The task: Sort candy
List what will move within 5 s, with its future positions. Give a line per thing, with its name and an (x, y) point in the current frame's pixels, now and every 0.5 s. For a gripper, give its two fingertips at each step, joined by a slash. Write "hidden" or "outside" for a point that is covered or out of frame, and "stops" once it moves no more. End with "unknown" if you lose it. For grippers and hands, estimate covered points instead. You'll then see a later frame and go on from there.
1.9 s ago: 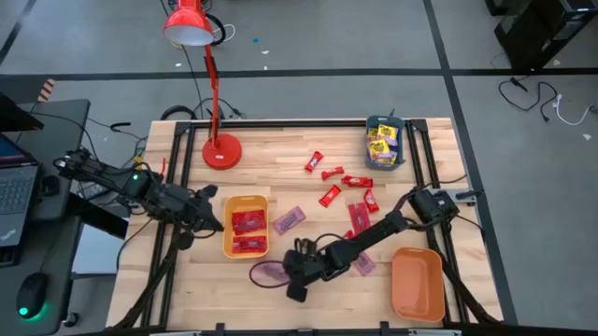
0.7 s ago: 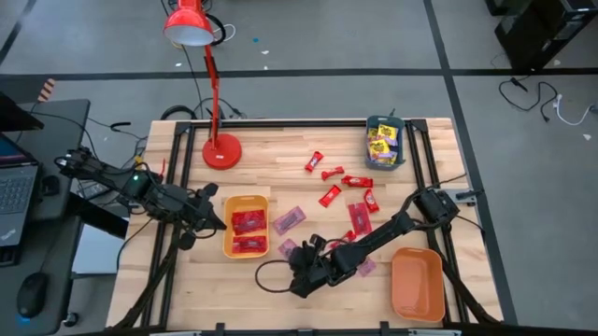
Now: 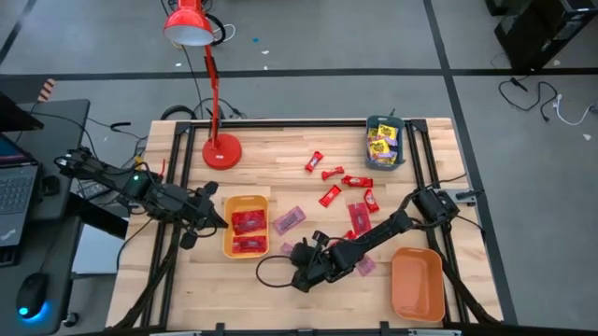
pink candy packet: (295, 257) (291, 259) (273, 245) (263, 236) (261, 224) (262, 217) (263, 215) (260, 216) (246, 230) (248, 235) (249, 234)
robot's left gripper: (228, 226)/(228, 227) (233, 233)/(233, 235) (244, 238)/(243, 240) (247, 231)/(246, 234) (250, 219)/(248, 231) (255, 210)/(254, 221) (256, 215)/(256, 215) (250, 215)/(250, 215) (234, 231)/(234, 231) (239, 230)/(239, 230) (243, 235)/(243, 235)
robot's right gripper: (299, 261)/(300, 259) (291, 262)/(291, 261) (271, 251)/(271, 251) (267, 241)/(267, 240) (272, 226)/(272, 225) (266, 216)/(266, 216) (274, 219)/(274, 215) (291, 204)/(291, 199) (301, 194)/(301, 189) stops

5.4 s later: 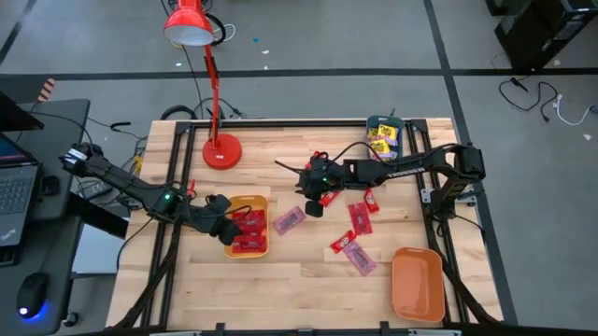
robot's left gripper: (242, 233)/(242, 233) (242, 232)/(242, 232) (241, 232)/(242, 233) (240, 231)/(243, 233) (236, 241)/(238, 243) (241, 242)/(242, 244) (250, 228)/(251, 230) (258, 204)/(258, 208) (257, 190)/(258, 194) stops
robot's right gripper: (296, 193)/(296, 188) (295, 193)/(296, 188) (295, 192)/(295, 188) (295, 192)/(295, 188) (295, 192)/(295, 188) (295, 201)/(295, 196) (296, 217)/(294, 208) (300, 220)/(298, 209) (301, 225)/(298, 214) (301, 223)/(301, 219) (305, 217)/(305, 217)

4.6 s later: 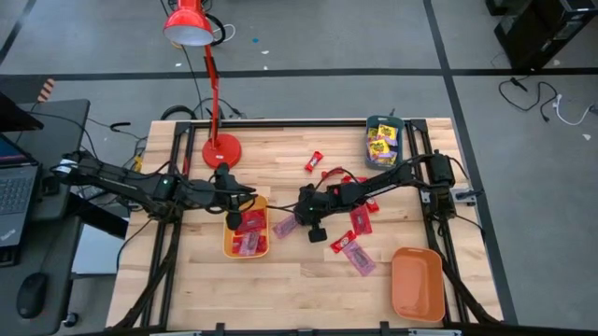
pink candy packet: (288, 224) (284, 218) (280, 213) (276, 208) (275, 206) (270, 207) (256, 216) (246, 226) (246, 231) stops
robot's left gripper: (256, 190)/(257, 195) (262, 195)/(262, 200) (266, 209)/(265, 215) (265, 202)/(265, 213) (265, 202)/(265, 211) (265, 203)/(265, 203) (240, 222)/(240, 222) (229, 230)/(229, 230) (232, 233)/(232, 233) (233, 231)/(233, 232) (236, 222)/(236, 225)
robot's right gripper: (301, 221)/(301, 220) (304, 216)/(304, 216) (292, 212)/(292, 212) (288, 211)/(288, 211) (287, 210)/(287, 210) (291, 213)/(291, 210) (299, 207)/(299, 203) (292, 203)/(292, 199) (290, 202)/(290, 197) (286, 199)/(287, 194) (286, 197)/(286, 193)

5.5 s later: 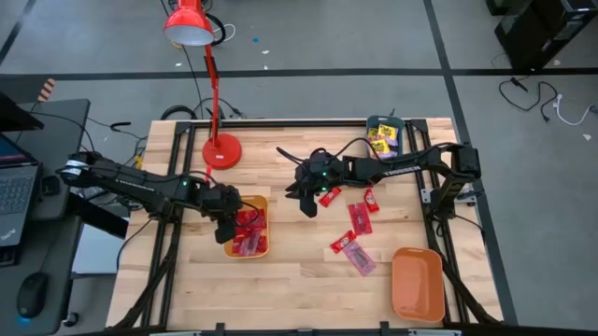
robot's left gripper: (236, 216)/(238, 225) (235, 212)/(238, 225) (234, 219)/(237, 231) (246, 207)/(248, 220) (240, 219)/(240, 220) (239, 225)/(239, 226) (242, 220)/(242, 220) (245, 220)/(245, 220) (245, 225)/(245, 225) (245, 229)/(245, 229) (250, 227)/(250, 228)

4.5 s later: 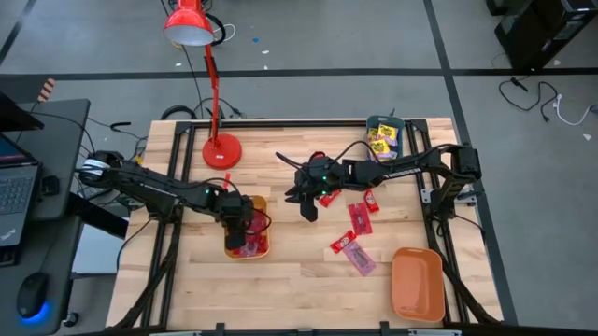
red translucent candy packet: (360, 218) (360, 218) (360, 218) (360, 218) (360, 218) (360, 218) (360, 218) (359, 220) (346, 229) (317, 244) (305, 250)
robot's left gripper: (245, 229)/(245, 229) (250, 227)/(250, 228) (253, 219)/(253, 220) (254, 209)/(254, 209) (263, 194)/(263, 194) (268, 192)/(268, 192) (271, 192)/(271, 193) (271, 193)/(271, 193) (274, 202)/(274, 202) (288, 233)/(287, 234) (295, 237)/(293, 241)
robot's right gripper: (286, 201)/(286, 197) (286, 196)/(286, 191) (318, 181)/(320, 178) (352, 200)/(353, 198) (354, 219)/(357, 216) (347, 219)/(353, 213) (346, 215)/(352, 209) (348, 214)/(349, 213) (335, 211)/(335, 211) (304, 232)/(304, 232) (306, 254)/(306, 254)

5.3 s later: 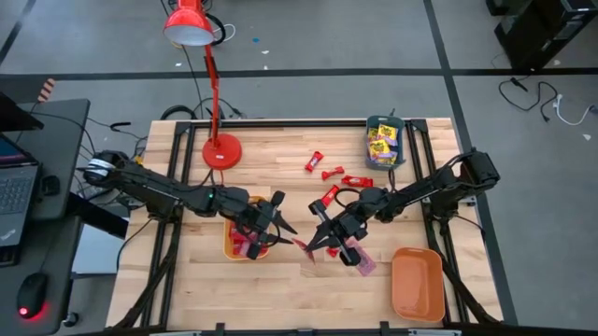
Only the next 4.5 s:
red translucent candy packet: (304, 249) (302, 247) (300, 243) (293, 235) (284, 225) (279, 217) (281, 224) stops
robot's left gripper: (297, 234)/(293, 243) (301, 234)/(297, 243) (299, 238)/(299, 239) (296, 235)/(296, 235) (282, 218)/(282, 218) (261, 210)/(261, 210) (250, 207)/(250, 207) (255, 201)/(255, 201) stops
robot's right gripper: (307, 251)/(307, 251) (306, 248)/(306, 248) (306, 249)/(306, 249) (300, 241)/(298, 236) (296, 229)/(293, 221) (294, 225)/(291, 218) (296, 210)/(296, 203) (287, 219)/(288, 208) (285, 217)/(287, 207) (288, 212)/(288, 212)

